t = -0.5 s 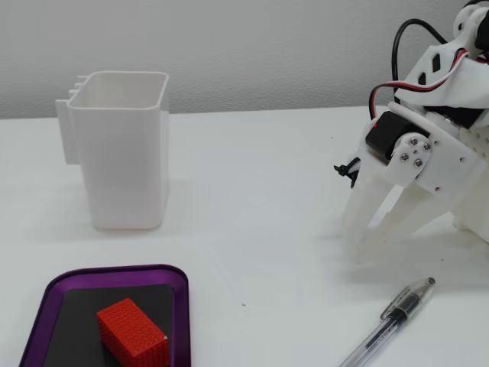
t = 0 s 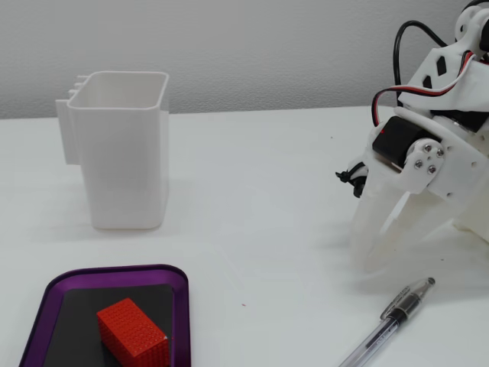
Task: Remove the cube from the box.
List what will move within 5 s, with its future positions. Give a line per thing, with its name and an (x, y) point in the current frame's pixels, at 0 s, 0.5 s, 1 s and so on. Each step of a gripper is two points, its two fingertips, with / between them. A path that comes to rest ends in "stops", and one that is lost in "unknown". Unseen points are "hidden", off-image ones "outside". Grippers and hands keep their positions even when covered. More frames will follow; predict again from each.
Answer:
red block: (133, 337) (133, 337) (133, 337) (133, 337) (134, 337) (145, 334) (148, 285) (155, 111) (248, 120) (294, 227) (297, 268)
white robot gripper: (359, 268)/(368, 271) (282, 271)/(320, 265) (206, 275)/(271, 259) (103, 319)/(189, 294) (92, 360)/(176, 332) (122, 363)/(178, 340) (126, 313)/(175, 297) (124, 129)/(179, 134) (223, 131)/(266, 140) (277, 234)/(316, 240) (285, 270)/(327, 277)

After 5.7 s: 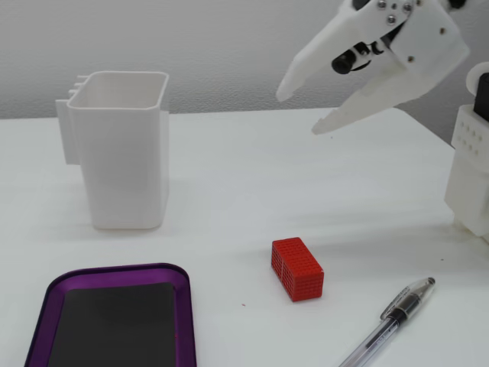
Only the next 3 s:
white robot gripper: (280, 99)/(315, 131) (301, 143)/(327, 168) (322, 188)/(339, 204) (343, 233)/(351, 241) stops

